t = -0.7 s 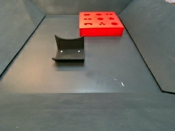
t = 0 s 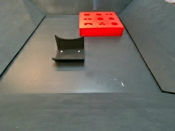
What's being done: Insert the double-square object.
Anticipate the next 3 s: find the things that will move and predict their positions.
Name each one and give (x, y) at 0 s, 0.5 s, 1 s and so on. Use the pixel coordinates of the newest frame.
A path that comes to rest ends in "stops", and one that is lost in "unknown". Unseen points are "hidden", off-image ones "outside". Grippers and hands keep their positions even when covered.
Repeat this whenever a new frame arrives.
blue-gray double-square peg: (96, 1) (96, 5) (94, 7) (92, 8) (91, 8) (89, 8) (86, 9)

